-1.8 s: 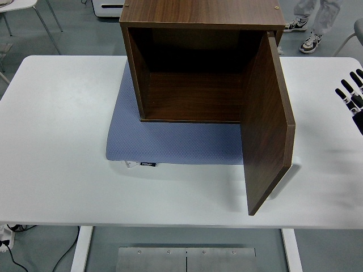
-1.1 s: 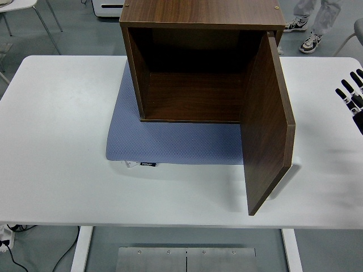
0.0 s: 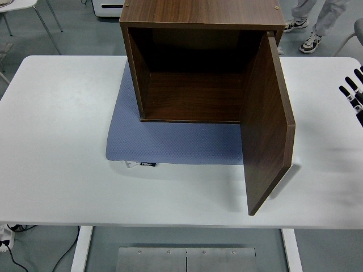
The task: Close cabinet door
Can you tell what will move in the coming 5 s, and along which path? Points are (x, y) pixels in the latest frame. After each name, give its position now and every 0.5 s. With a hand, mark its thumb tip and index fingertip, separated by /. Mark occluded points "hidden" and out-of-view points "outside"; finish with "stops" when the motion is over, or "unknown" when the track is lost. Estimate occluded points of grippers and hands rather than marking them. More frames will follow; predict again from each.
black and white robot hand: (356, 94)/(362, 67) (361, 93)/(362, 65) (362, 108)/(362, 78) outside outside outside outside outside outside (348, 197)/(340, 158) (330, 200)/(320, 158)

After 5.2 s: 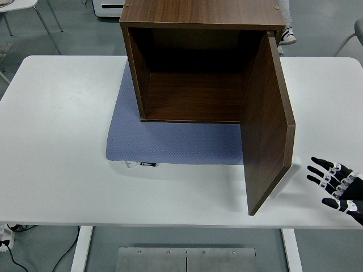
wooden cabinet door with white handle: (265, 124) (265, 124) (265, 124) (265, 124) (265, 124) (257, 121) (226, 109) (212, 101) (212, 101) (211, 100) (205, 94)
black and white robot hand: (322, 201)/(312, 159) (305, 196)/(293, 153) (292, 195)/(286, 153) (283, 191)/(282, 148) (275, 184)/(278, 143) (269, 183)/(266, 138) (256, 181)/(242, 135) (245, 181)/(229, 135) (238, 175)/(223, 130) (227, 169)/(212, 125) (219, 161)/(205, 118)

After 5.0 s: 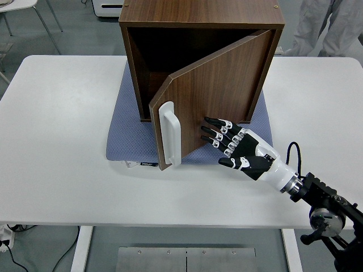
wooden cabinet door with white handle: (205, 94) (202, 89) (200, 85) (199, 81) (199, 78) (199, 77) (199, 75) stops
black and white robot hand: (219, 161)/(205, 118) (210, 157)/(196, 115) (205, 145)/(191, 105) (195, 139)/(184, 101) (185, 136)/(173, 99) (186, 128)/(176, 93) (189, 119)/(183, 85) (194, 112)/(189, 80) (194, 115)/(189, 81) (213, 126)/(202, 89) (256, 125)/(248, 86)

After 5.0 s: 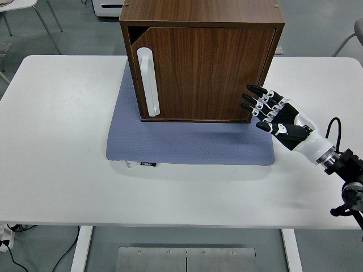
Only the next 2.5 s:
black and white robot hand: (256, 125)/(248, 86) (296, 109)/(295, 71) (313, 102)/(316, 67) (336, 94)/(340, 64) (343, 96)/(348, 67) (343, 99)/(348, 72)

